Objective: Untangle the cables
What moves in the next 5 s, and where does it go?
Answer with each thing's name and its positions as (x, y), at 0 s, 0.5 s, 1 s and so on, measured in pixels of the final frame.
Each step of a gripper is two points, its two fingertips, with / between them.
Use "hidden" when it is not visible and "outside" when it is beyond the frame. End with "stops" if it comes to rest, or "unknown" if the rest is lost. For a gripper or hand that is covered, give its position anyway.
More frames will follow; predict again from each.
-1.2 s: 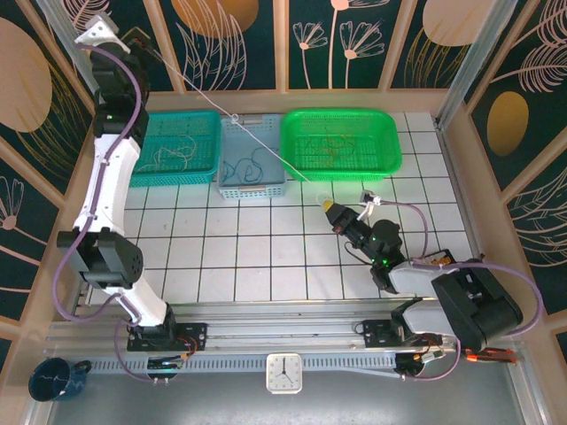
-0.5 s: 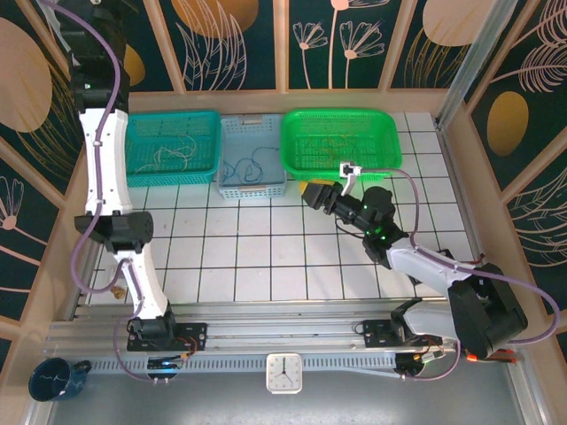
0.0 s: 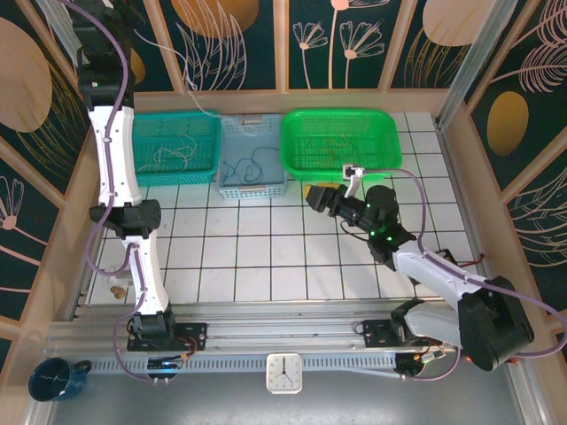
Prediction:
white cable: (186, 76) hidden hidden hidden (182, 147) stops
robot's left gripper: outside (123, 9)/(123, 9) (142, 44)/(142, 44) (137, 64)/(156, 57) (124, 69)/(155, 54) (102, 68)/(135, 47) (123, 163)/(156, 147) (136, 222)/(166, 209) (148, 208)/(179, 202) (149, 192)/(181, 187) (151, 192)/(183, 187)
robot's right gripper: (305, 187)/(317, 186) (316, 188)/(328, 187) (322, 193)/(335, 191) (328, 192)/(342, 191) (332, 189)/(347, 188) (340, 180)/(361, 180) (375, 168)/(403, 178) (393, 195)/(423, 207) (379, 198)/(410, 202) (383, 189)/(413, 193) (385, 189)/(414, 194)

